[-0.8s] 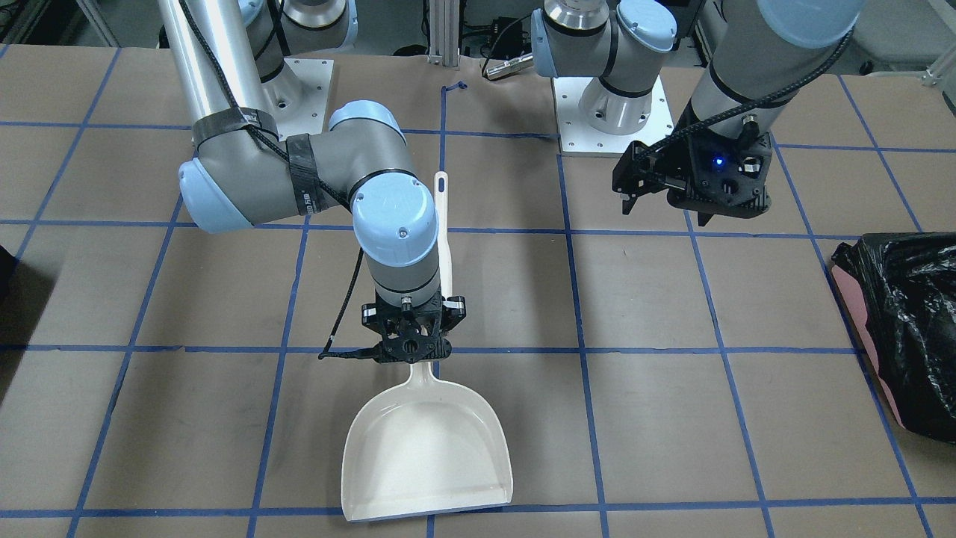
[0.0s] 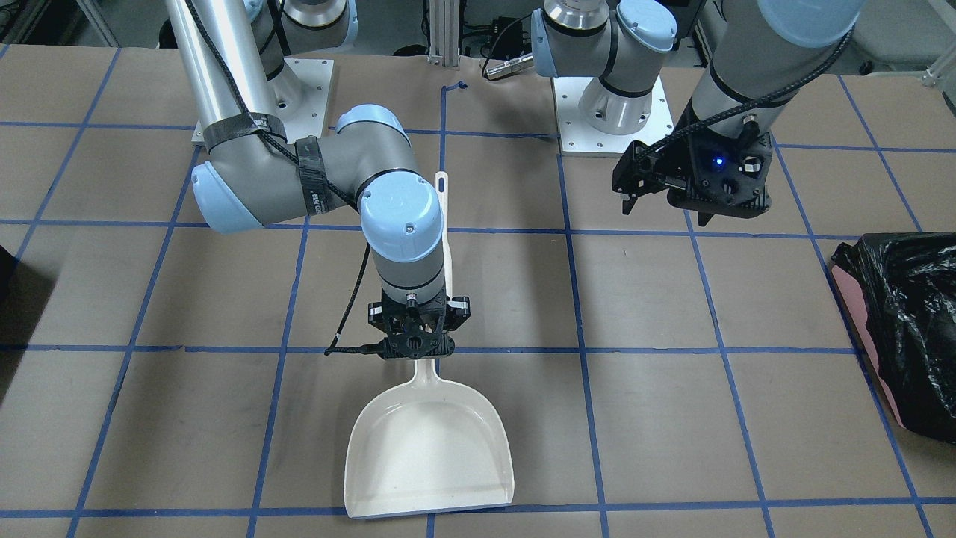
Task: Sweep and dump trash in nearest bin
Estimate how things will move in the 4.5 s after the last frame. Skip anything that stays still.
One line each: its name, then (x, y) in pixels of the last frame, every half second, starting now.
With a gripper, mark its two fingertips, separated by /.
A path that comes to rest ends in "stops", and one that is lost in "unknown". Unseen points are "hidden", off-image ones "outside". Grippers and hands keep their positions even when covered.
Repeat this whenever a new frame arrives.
robot's right gripper: (435, 336)/(414, 337) (434, 334)/(413, 335) (435, 333)/(415, 333) (440, 328)/(419, 329) (440, 328)/(419, 329) (448, 326)/(408, 327) (453, 322)/(400, 324) (407, 310)/(341, 311) (308, 265)/(234, 267) (262, 210)/(185, 208)

